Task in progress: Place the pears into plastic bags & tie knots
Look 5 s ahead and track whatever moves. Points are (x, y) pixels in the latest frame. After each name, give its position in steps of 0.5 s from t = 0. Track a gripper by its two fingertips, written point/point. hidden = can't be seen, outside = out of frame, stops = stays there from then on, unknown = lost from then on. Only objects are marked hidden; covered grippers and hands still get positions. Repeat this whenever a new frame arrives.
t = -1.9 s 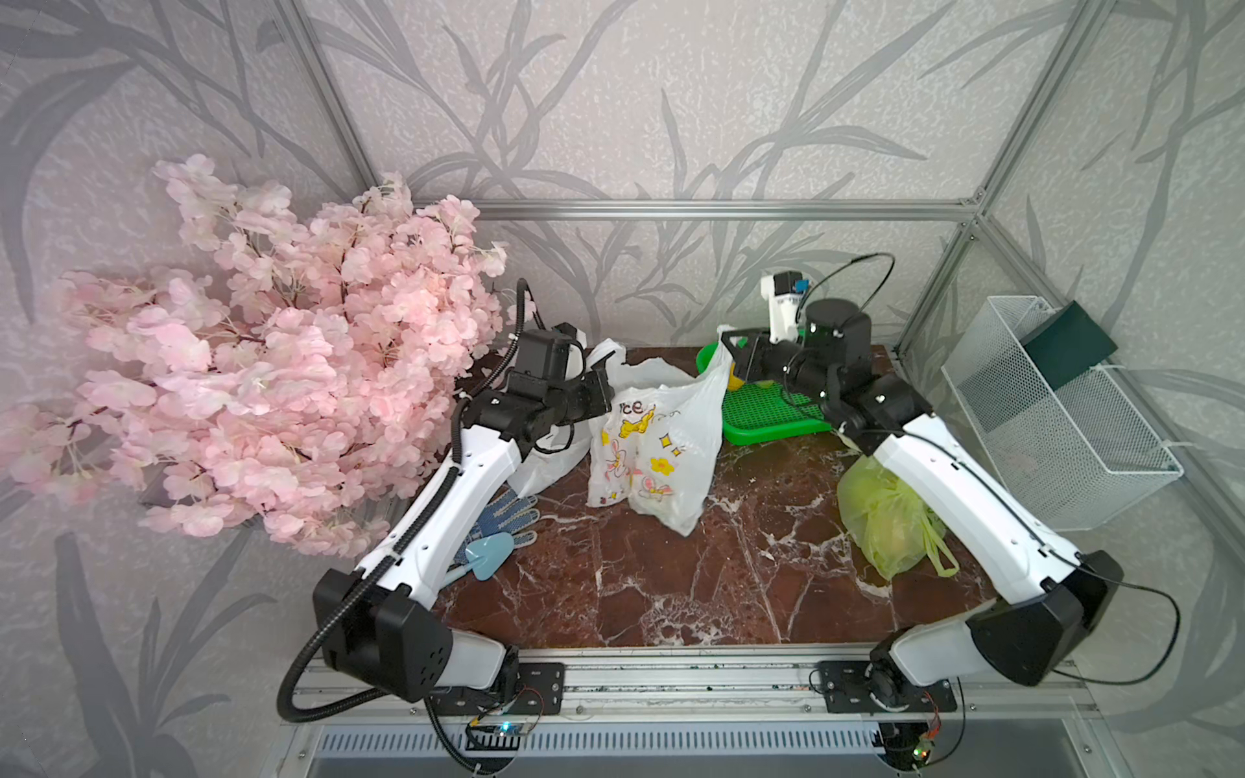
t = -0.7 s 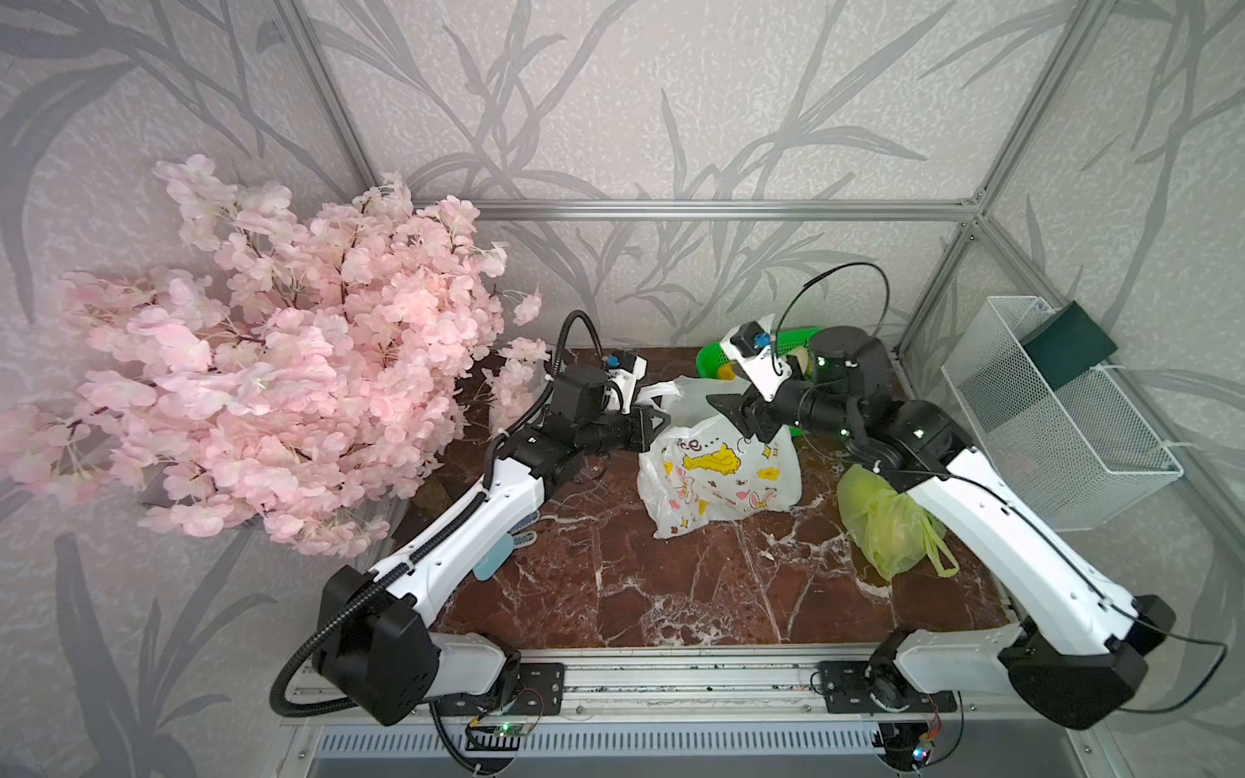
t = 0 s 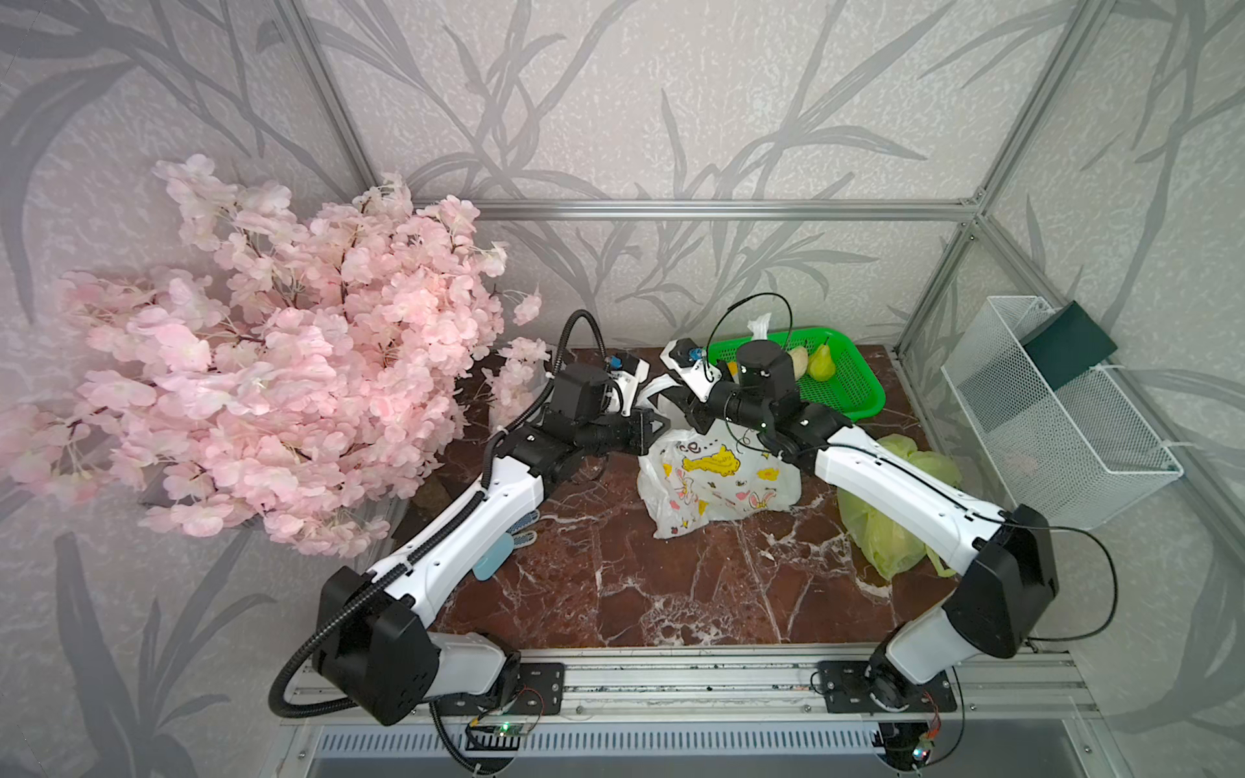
white printed plastic bag: (718, 457) (724, 460) (728, 461) (728, 460) (729, 458) (726, 456) (723, 455) (720, 455) (716, 452) (707, 471) (701, 486)
robot's left gripper: (668, 424)/(669, 424) (636, 421)/(669, 439) (643, 411)/(679, 446) (677, 388)/(705, 424) (702, 395)/(707, 400) (689, 396)/(690, 397) (681, 399)/(682, 399) (682, 402)/(683, 402) (679, 405)/(680, 405) (692, 409)/(692, 409) (693, 453)/(699, 460)
robot's right gripper: (658, 390)/(666, 378) (653, 365)/(654, 364) (660, 369)/(661, 367) (663, 367)/(664, 366) (666, 358)/(667, 356) (800, 361)/(823, 357) (802, 406)/(830, 405) (765, 395)/(783, 390) (763, 376)/(764, 375) (741, 417)/(742, 416) (710, 434)/(711, 433)

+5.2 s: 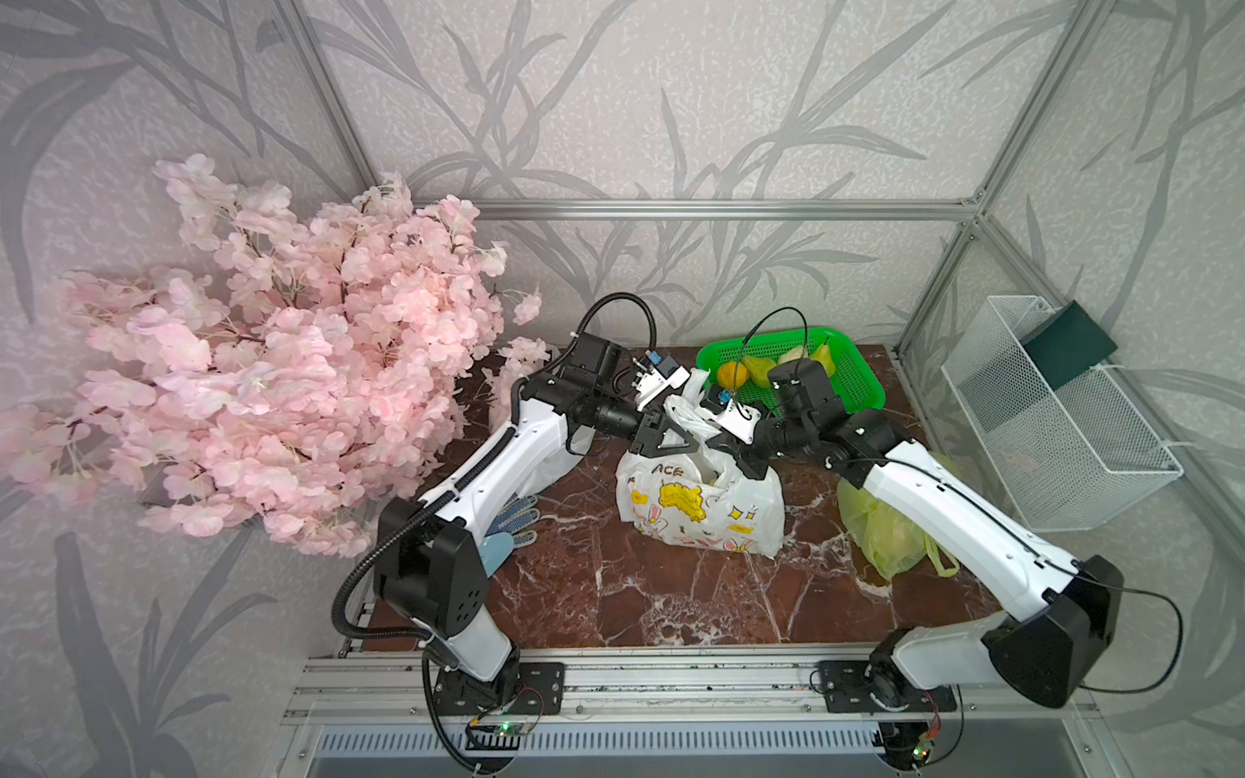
robot's right gripper: (707, 445)/(708, 444) (700, 453)/(700, 451) (713, 432)/(728, 414) (706, 376)/(723, 377) (702, 375)/(703, 375) (702, 403)/(703, 403) (696, 479)/(697, 478) (704, 468)/(704, 467) (702, 469)/(703, 468) (703, 469)/(704, 468) (715, 473)/(726, 455)

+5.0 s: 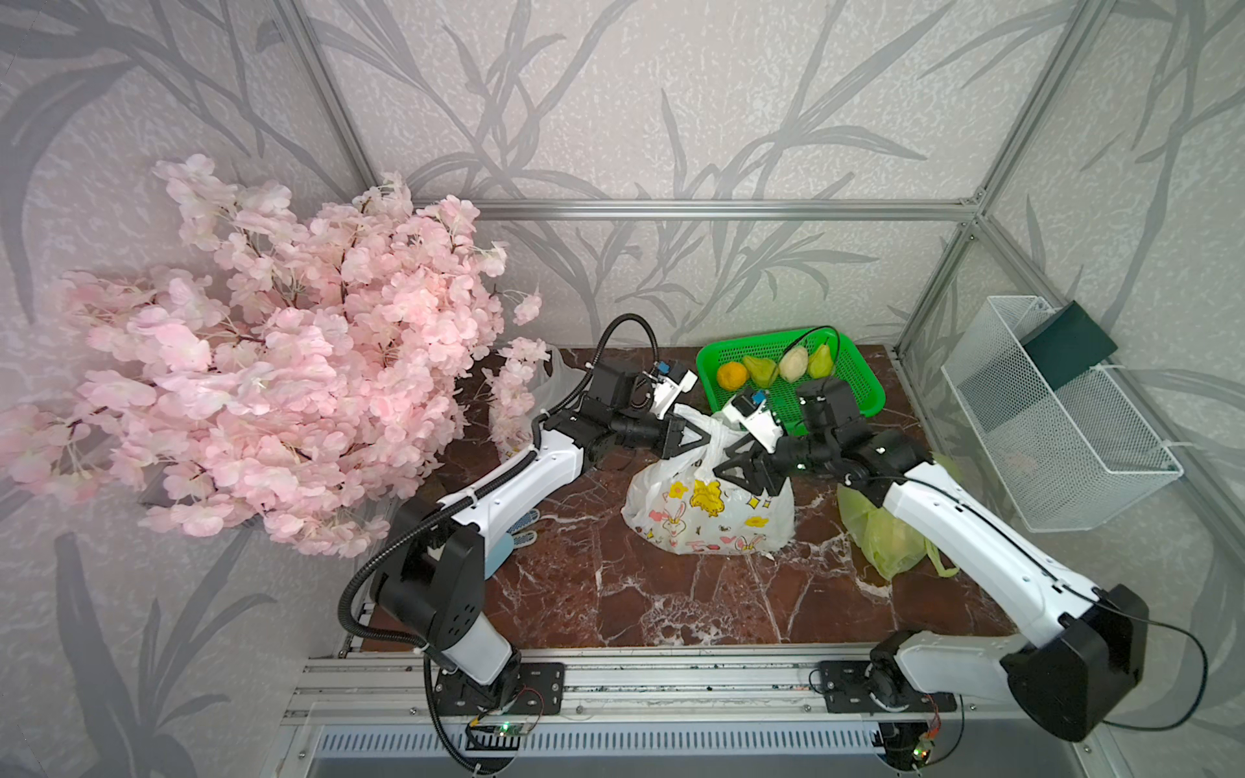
white printed plastic bag: (708, 492) (708, 492) (708, 492) (708, 496) (704, 496) (688, 501) (673, 506) (680, 502) stops
robot's left gripper: (709, 439)/(710, 440) (709, 440)/(710, 441) (708, 443)/(708, 443) (690, 464)/(694, 467) (702, 486)/(702, 486) (679, 480)/(688, 492) (639, 430)/(658, 440) (686, 474)/(687, 475) (645, 459)/(660, 466) (668, 441)/(684, 449) (692, 441)/(692, 441)
robot's right gripper: (715, 473)/(726, 455) (713, 451)/(732, 427) (714, 451)/(718, 446) (721, 446)/(723, 442) (700, 417)/(701, 415) (678, 430)/(679, 429) (671, 425)/(671, 424) (674, 410)/(675, 409) stops

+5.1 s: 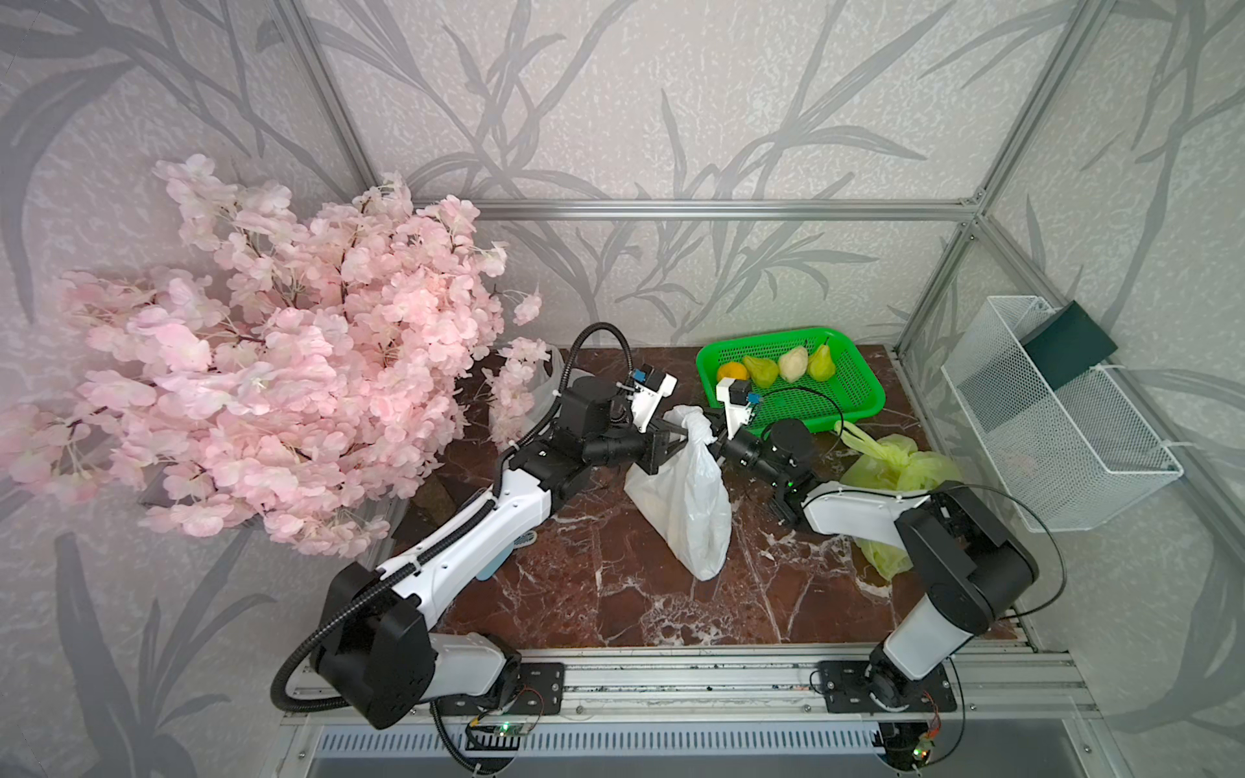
robot's left gripper: (694, 437)/(695, 437) (675, 447)/(689, 456) (638, 428)/(648, 433) (669, 428)/(683, 435) (633, 421)/(648, 428) (646, 423)/(657, 426) (657, 425)/(666, 428) (651, 424)/(663, 426) (659, 413)/(667, 413) (659, 423)/(662, 423) (651, 426)/(652, 426)

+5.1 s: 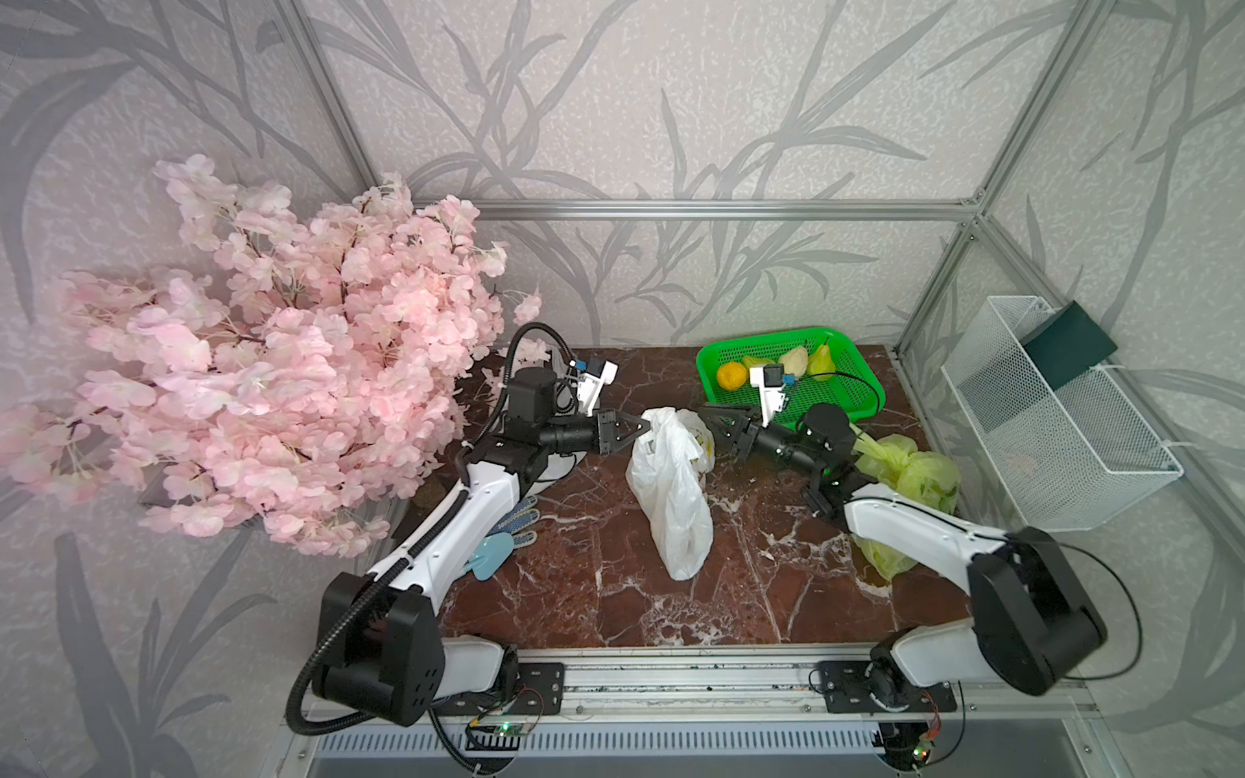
white printed plastic bag: (671, 488) (669, 490) (669, 490) (675, 494) (682, 497) (687, 499) (684, 498) (659, 447) (642, 406) (638, 395) (638, 395)
robot's left gripper: (648, 426)/(648, 426) (645, 427)/(646, 427) (646, 428)/(646, 428) (648, 436)/(649, 436) (609, 451)/(610, 451) (596, 485)/(597, 485) (590, 454)/(613, 456) (565, 440)/(604, 450) (560, 465)/(595, 466) (496, 478)/(543, 464) (532, 447)/(533, 446)
robot's right gripper: (698, 413)/(704, 409) (697, 449)/(708, 444) (680, 464)/(692, 458) (679, 449)/(680, 448) (749, 463)/(750, 462) (781, 476)/(785, 477) (708, 523)/(737, 506) (655, 508)/(679, 505) (615, 430)/(641, 424) (656, 447)/(681, 439) (693, 446)/(719, 440)

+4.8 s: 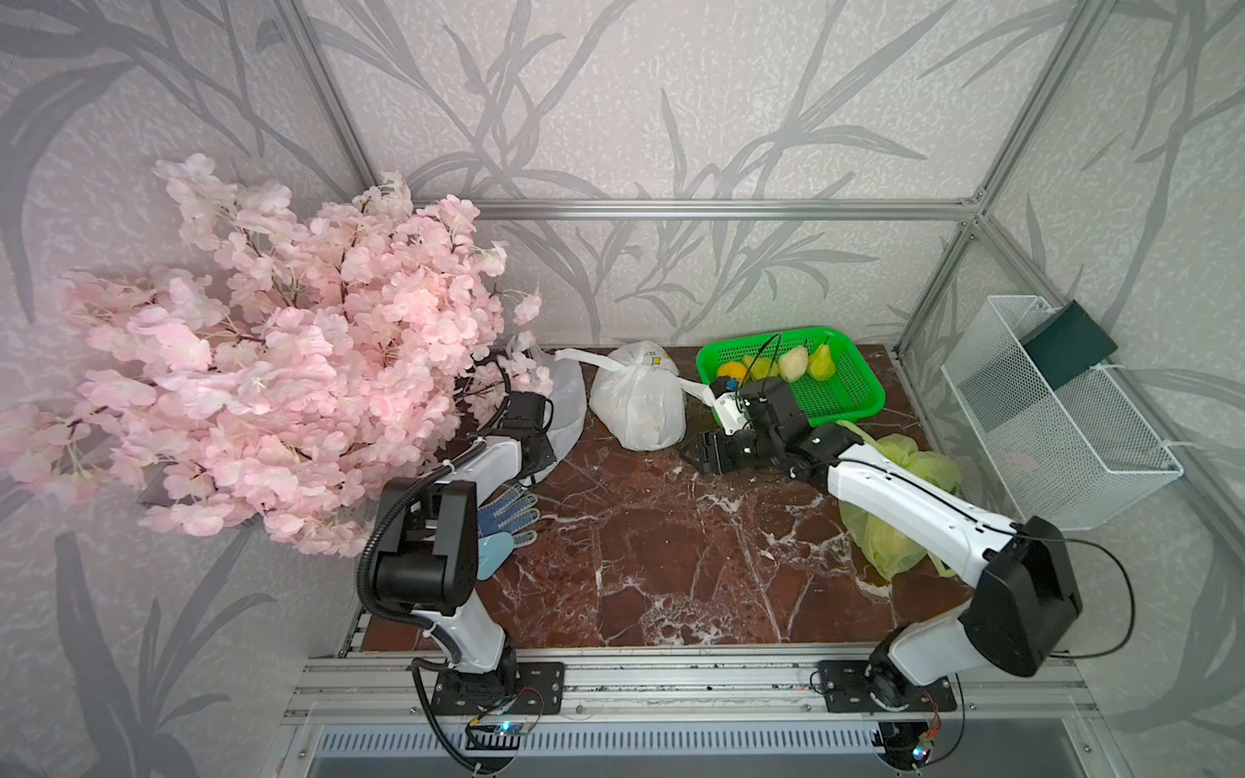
white printed plastic bag: (541, 416) (549, 384) (639, 405) (688, 454) (677, 486) (677, 492) (696, 410) (692, 424) (669, 420) (646, 413) (652, 420)
robot's left gripper: (525, 463)/(530, 460) (552, 400)/(553, 399) (664, 390)/(665, 390) (682, 510)/(705, 522) (601, 489)/(624, 490) (574, 483)/(597, 480) (567, 422)/(595, 411) (605, 406)/(634, 383) (633, 402)/(634, 402) (608, 385)/(609, 385) (619, 394)/(620, 394)
robot's right gripper: (681, 454)/(706, 448) (700, 440)/(726, 436) (740, 410)/(766, 414) (730, 422)/(762, 421) (664, 442)/(698, 432) (664, 457)/(666, 457) (730, 380)/(731, 380) (720, 405)/(720, 404) (706, 419)/(710, 406) (758, 370)/(784, 375) (748, 369)/(780, 367)

